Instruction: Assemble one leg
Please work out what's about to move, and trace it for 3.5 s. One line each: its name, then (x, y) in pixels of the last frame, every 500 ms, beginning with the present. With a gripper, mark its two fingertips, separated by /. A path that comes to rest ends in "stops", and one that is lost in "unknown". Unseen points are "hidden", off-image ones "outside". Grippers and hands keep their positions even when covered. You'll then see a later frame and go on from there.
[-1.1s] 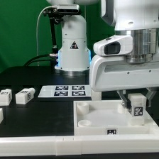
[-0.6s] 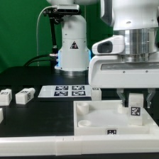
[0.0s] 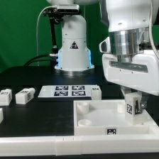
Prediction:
white table leg: (135, 108) (135, 108) (135, 108) (135, 108) (135, 109) (128, 109) (117, 109) (111, 108)
white square tabletop: (109, 117) (109, 117) (109, 117) (109, 117) (108, 117) (104, 117) (98, 116) (96, 115)
robot gripper: (128, 102)/(142, 109) (123, 103)/(148, 111) (119, 105)/(154, 108) (118, 107)/(154, 106) (121, 108)/(148, 105) (118, 107)/(137, 107) (108, 105)/(127, 109) (103, 104)/(122, 110)

